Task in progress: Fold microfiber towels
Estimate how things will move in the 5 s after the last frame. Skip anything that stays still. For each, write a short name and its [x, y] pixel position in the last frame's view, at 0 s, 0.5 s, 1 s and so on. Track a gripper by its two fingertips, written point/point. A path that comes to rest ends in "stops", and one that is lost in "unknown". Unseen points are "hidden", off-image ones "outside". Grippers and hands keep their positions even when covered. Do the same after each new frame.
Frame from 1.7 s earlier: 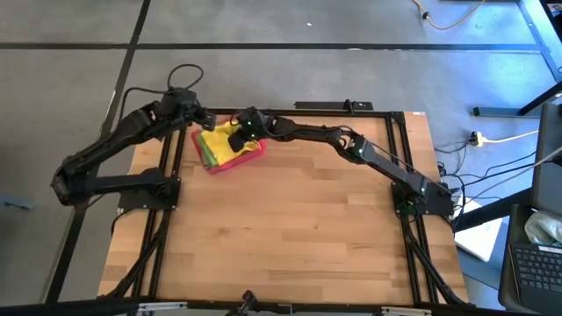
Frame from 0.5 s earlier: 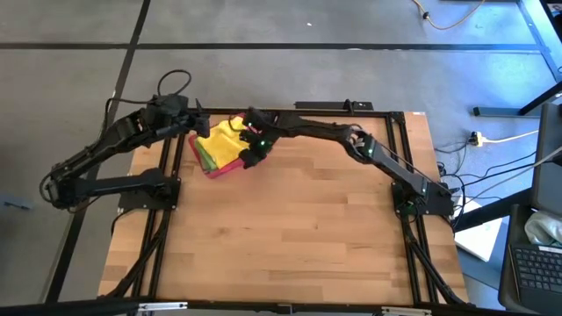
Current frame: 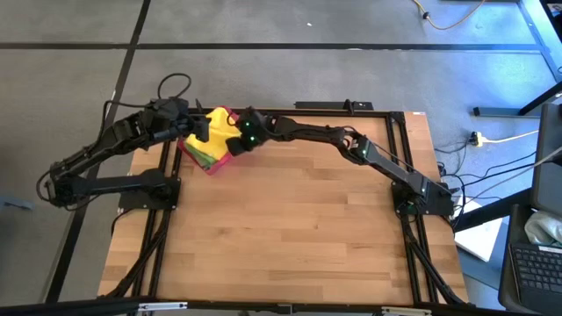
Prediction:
pink plastic basket: [215, 140] [216, 140] [216, 140] [216, 140] [217, 140] [230, 137] [241, 135] [244, 133] [247, 130] [239, 130] [227, 130]
yellow microfiber towel: [215, 134] [216, 134] [217, 134] [217, 134] [218, 134] [231, 132] [242, 130] [245, 128] [248, 125] [240, 125] [228, 125]
robot's left gripper: [206, 117]/[211, 118] [202, 137]/[207, 140] [215, 161]/[220, 162] [211, 179]/[216, 180] [199, 176]/[205, 176] [195, 164]/[201, 163] [220, 151]/[225, 151] [223, 156]/[228, 157] [230, 142]/[235, 143] [222, 133]/[227, 135] [219, 135]/[223, 136]
robot's right gripper: [230, 152]/[231, 152] [231, 148]/[231, 148] [250, 119]/[250, 119] [278, 104]/[278, 103] [281, 108]/[281, 107] [283, 112]/[284, 111] [289, 117]/[289, 115] [304, 118]/[304, 117] [292, 127]/[292, 126] [280, 135]/[280, 135] [260, 133]/[260, 132]

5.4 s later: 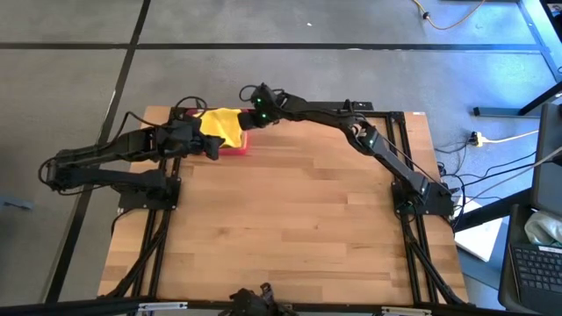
robot's left gripper: [221, 137]/[225, 139] [222, 139]/[226, 141] [227, 140]/[230, 142] [221, 152]/[222, 154] [214, 160]/[214, 160] [221, 168]/[221, 168] [221, 170]/[221, 170] [222, 176]/[222, 176] stops
robot's right gripper: [246, 125]/[246, 125] [241, 133]/[241, 133] [261, 121]/[261, 121] [304, 136]/[304, 136] [338, 150]/[338, 150] [358, 159]/[358, 159] [359, 160]/[359, 160] [353, 183]/[353, 183] [352, 185]/[352, 184] [347, 183]/[347, 182] [347, 181]/[347, 180]

